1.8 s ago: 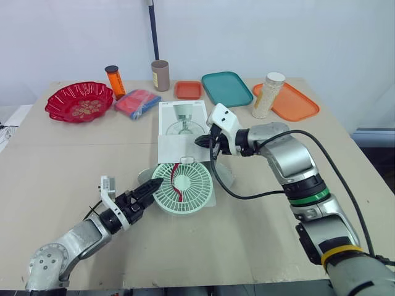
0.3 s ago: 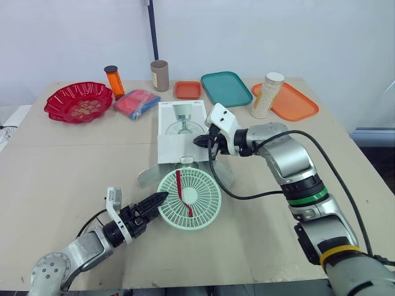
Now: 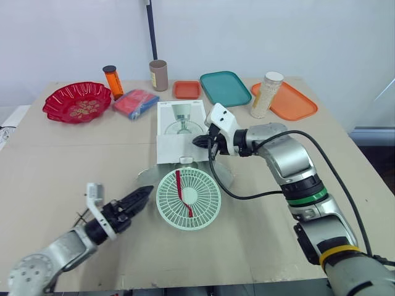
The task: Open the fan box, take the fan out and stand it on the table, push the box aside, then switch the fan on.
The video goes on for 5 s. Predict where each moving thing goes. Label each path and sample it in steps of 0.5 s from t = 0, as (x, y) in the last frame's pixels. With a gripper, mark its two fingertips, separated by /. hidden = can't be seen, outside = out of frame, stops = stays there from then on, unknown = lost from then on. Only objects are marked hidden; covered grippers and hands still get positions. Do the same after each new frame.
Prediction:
mint green desk fan: (189, 188) (189, 188) (189, 188) (189, 188) (189, 188) (189, 188) (189, 188) (189, 189) (187, 192) (181, 198) (175, 204)
left gripper: (149, 197)/(154, 186) (133, 200)/(146, 214) (133, 167)/(146, 197) (138, 174)/(141, 201) (148, 181)/(148, 202) (162, 187)/(160, 207) (175, 189)/(173, 205) (181, 188)/(178, 201) (180, 189)/(176, 202) (172, 192)/(168, 208) (165, 195)/(160, 215)
right gripper: (192, 141)/(193, 142) (201, 142)/(202, 144) (225, 170)/(225, 172) (233, 176)/(233, 178) (226, 178)/(226, 179) (225, 179)/(225, 181) (227, 179)/(227, 181) (228, 179)/(228, 181) (227, 178)/(227, 180) (224, 178)/(224, 180) (221, 178)/(221, 180)

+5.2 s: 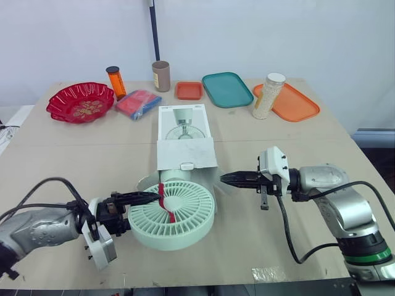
mint green desk fan: (173, 207) (171, 203) (170, 199) (143, 181) (112, 162) (79, 148) (49, 133) (47, 138) stops
left gripper: (162, 196)/(157, 217) (156, 190)/(158, 215) (150, 184)/(159, 213) (123, 172)/(136, 196) (91, 159)/(110, 176) (58, 148)/(80, 161) (26, 137)/(49, 145) (26, 141)/(49, 149) (7, 129)/(46, 142) (6, 90)/(48, 108) (50, 109)/(85, 131)
right gripper: (220, 178)/(220, 179) (217, 177)/(217, 179) (214, 177)/(214, 179) (209, 175)/(209, 177) (202, 171)/(202, 174) (195, 168)/(195, 170) (189, 166)/(189, 168) (189, 165)/(189, 167) (189, 166)/(189, 168) (189, 166)/(189, 168) (193, 159)/(192, 171)

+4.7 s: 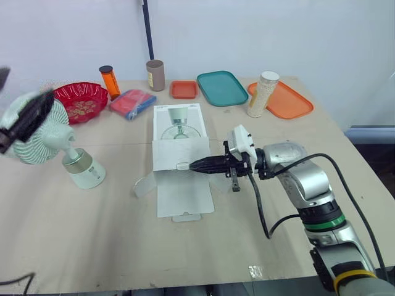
white cardboard fan box: (181, 160) (181, 160) (181, 160) (181, 160) (183, 158) (185, 156) (183, 158) (232, 155) (274, 157) (288, 158) (287, 159)
left gripper: (9, 68)/(53, 89) (77, 137)/(106, 158) (121, 179)/(141, 201) (130, 182)/(148, 204) (135, 184)/(153, 206) (136, 186)/(153, 208) (135, 186)/(153, 207) (139, 185)/(156, 206) (146, 182)/(161, 204) (149, 181)/(163, 203) (145, 180)/(160, 202)
right gripper: (188, 165)/(188, 168) (197, 156)/(194, 173) (202, 151)/(199, 175) (203, 155)/(201, 173) (206, 158)/(205, 167) (208, 160)/(208, 162) (210, 158)/(210, 160) (258, 160)/(258, 162) (302, 167)/(302, 169) (319, 167)/(311, 179) (295, 159)/(283, 180)

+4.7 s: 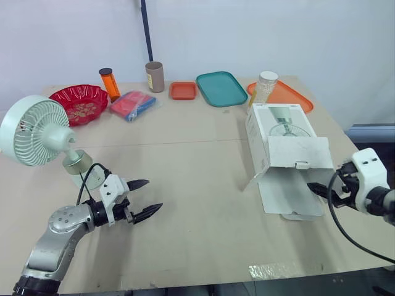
mint green desk fan: (46, 138) (46, 138) (46, 138) (46, 138) (46, 138) (46, 138) (46, 138) (48, 138) (56, 138) (73, 135) (91, 132)
left gripper: (149, 181)/(163, 203) (142, 180)/(158, 201) (134, 180)/(153, 200) (108, 178)/(134, 195) (56, 174)/(94, 186) (11, 169)/(58, 176) (0, 158)/(45, 162) (4, 146)/(46, 152) (26, 139)/(50, 146) (43, 135)/(68, 141) (62, 131)/(87, 137)
right gripper: (320, 165)/(307, 184) (278, 156)/(267, 177) (237, 146)/(227, 170) (207, 141)/(198, 167) (193, 142)/(187, 169) (182, 143)/(178, 170) (183, 144)/(179, 171) (185, 144)/(180, 171) (186, 144)/(181, 171) (186, 143)/(179, 170) (177, 141)/(170, 166)

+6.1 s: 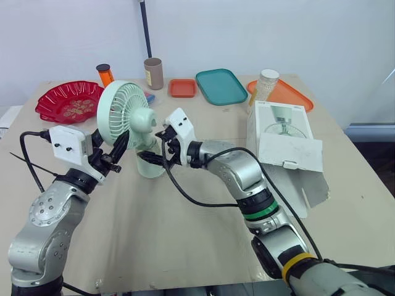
mint green desk fan: (131, 126) (131, 126) (131, 127) (131, 127) (131, 125) (143, 124) (159, 148) (169, 169) (170, 173) stops
left gripper: (107, 124)/(129, 130) (108, 124)/(129, 130) (108, 124)/(129, 131) (108, 125)/(130, 131) (101, 127)/(129, 136) (62, 131)/(91, 138) (97, 154)/(111, 158) (140, 176)/(142, 177) (164, 187)/(165, 189) (168, 194)/(170, 195) (172, 197)/(173, 199)
right gripper: (143, 134)/(136, 154) (143, 134)/(138, 149) (144, 135)/(139, 145) (145, 136)/(141, 141) (145, 133)/(141, 139) (159, 129)/(154, 136) (174, 151)/(170, 160) (183, 170)/(179, 180) (182, 174)/(179, 184) stops

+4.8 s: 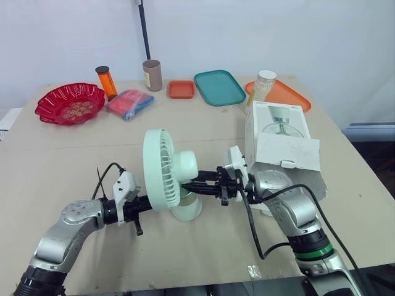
mint green desk fan: (172, 175) (172, 176) (172, 176) (172, 176) (172, 176) (172, 176) (164, 166) (155, 153) (146, 141) stops
left gripper: (171, 197)/(172, 199) (173, 197)/(174, 199) (173, 197)/(175, 199) (173, 198)/(175, 200) (173, 198)/(175, 200) (159, 184)/(160, 185) (144, 181)/(151, 187) (130, 183)/(144, 193) (115, 184)/(136, 200) (113, 178)/(133, 193) (110, 171)/(130, 187)
right gripper: (183, 176)/(180, 186) (185, 177)/(181, 187) (184, 177)/(181, 187) (184, 177)/(181, 187) (184, 177)/(181, 187) (184, 177)/(181, 187) (177, 168)/(173, 177) (168, 156)/(164, 164) (160, 144)/(155, 152) (179, 147)/(173, 165) (197, 150)/(190, 178)

